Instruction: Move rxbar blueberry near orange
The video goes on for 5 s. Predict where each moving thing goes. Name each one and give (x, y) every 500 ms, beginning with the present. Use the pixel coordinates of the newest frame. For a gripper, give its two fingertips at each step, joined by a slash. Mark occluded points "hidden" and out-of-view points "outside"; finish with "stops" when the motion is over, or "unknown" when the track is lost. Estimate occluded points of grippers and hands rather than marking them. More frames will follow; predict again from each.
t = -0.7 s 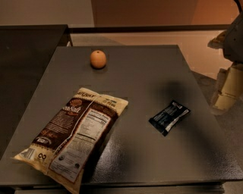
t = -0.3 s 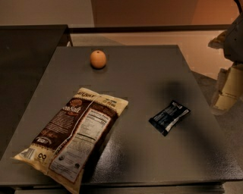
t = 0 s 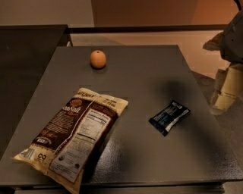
dark blue snack bar: (169, 118) (169, 118) (169, 118) (169, 118) (169, 118) (169, 118) (169, 118) (167, 115) (165, 112) (161, 105) (152, 92)
robot gripper: (204, 47)/(214, 113) (188, 58)/(208, 120) (179, 68)/(205, 126) (172, 77)/(203, 132) (165, 86)/(202, 138) (163, 91)/(194, 135) (162, 104)/(178, 127) (162, 102)/(174, 118) (162, 101)/(169, 110) (159, 96)/(162, 99) (151, 84)/(153, 88)

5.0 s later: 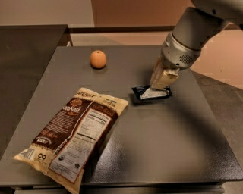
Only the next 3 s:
dark blue snack bar: (152, 92) (143, 82) (131, 77) (121, 74) (119, 74) stops
robot gripper: (151, 84)/(153, 88) (142, 76)/(145, 79) (131, 71)/(133, 74) (121, 68)/(123, 71) (118, 68)/(121, 71) (118, 67)/(120, 72) (118, 65)/(119, 78)

